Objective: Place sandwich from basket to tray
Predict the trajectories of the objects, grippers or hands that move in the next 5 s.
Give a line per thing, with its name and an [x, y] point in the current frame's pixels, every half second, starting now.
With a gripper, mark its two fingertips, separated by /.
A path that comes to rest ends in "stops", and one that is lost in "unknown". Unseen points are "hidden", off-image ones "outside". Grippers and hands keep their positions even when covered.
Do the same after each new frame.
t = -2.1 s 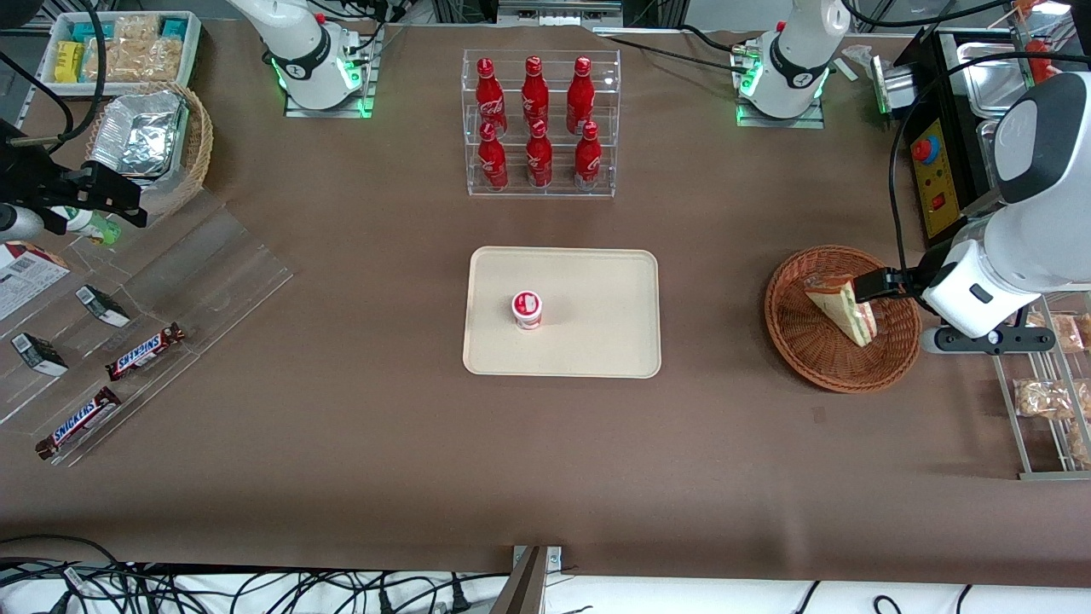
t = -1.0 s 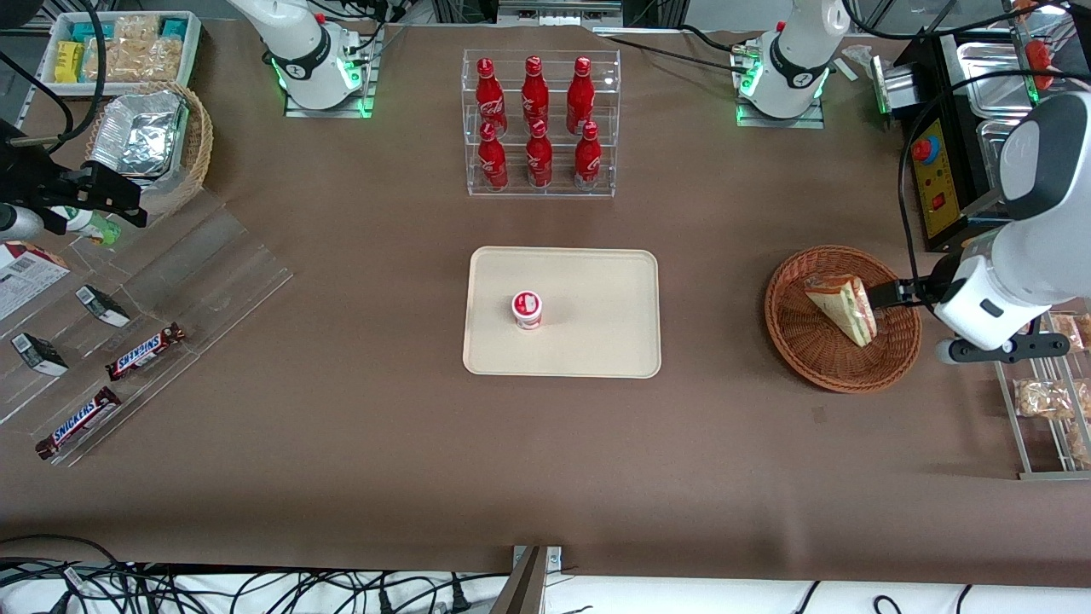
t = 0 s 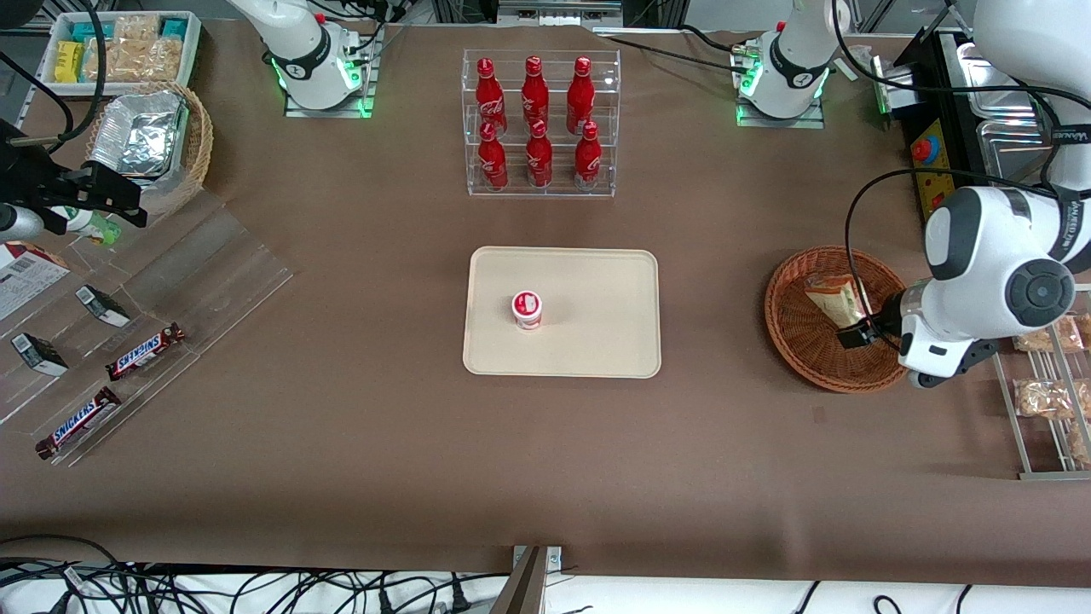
wrapped triangular sandwich: [842, 307] [842, 307] [842, 307] [842, 307] [842, 307] [843, 308] [846, 309] [852, 303] [812, 295] [752, 286] [695, 285]
gripper: [844, 334]/[887, 310] [845, 324]/[886, 297] [834, 314]/[874, 289] [828, 310]/[867, 286] [829, 309]/[859, 288] [840, 306]/[858, 293] [844, 305]/[858, 295] [851, 297]/[868, 288] [818, 286]/[836, 279] [743, 270]/[762, 265] [660, 246]/[679, 245]

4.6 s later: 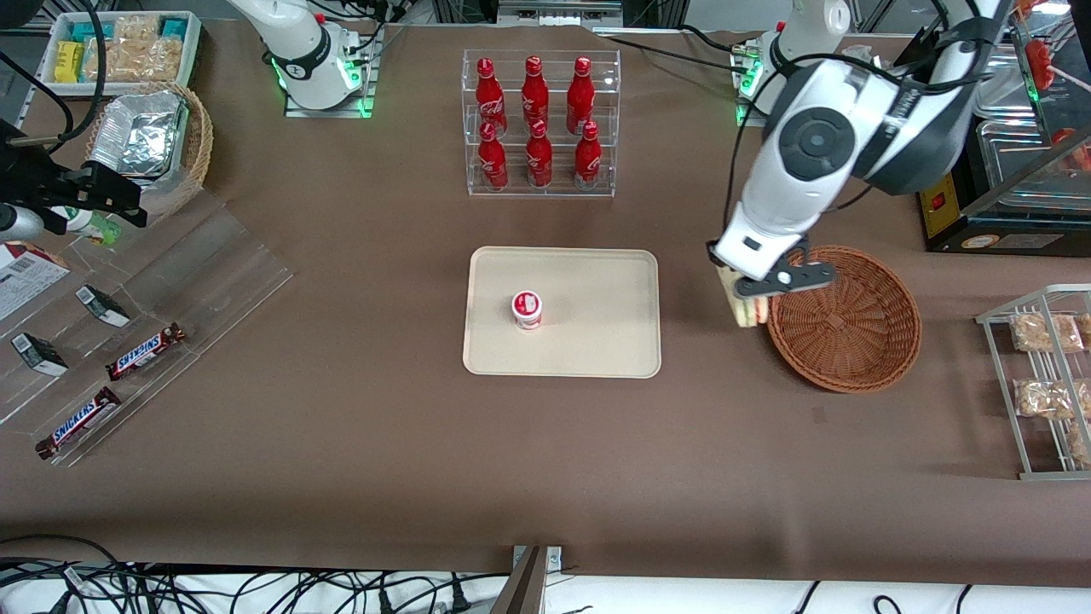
wrapped triangular sandwich: [742, 285] [686, 285] [631, 285] [603, 289] [596, 294] stops
gripper: [730, 265]/[749, 262] [647, 245]/[666, 244] [600, 259]/[618, 259] [590, 271]/[607, 270] [586, 279]/[602, 278] [585, 283]/[601, 282] [584, 283]/[603, 282] [571, 285]/[616, 282] [574, 283]/[623, 277] [603, 279]/[657, 272] [689, 274]/[750, 268]

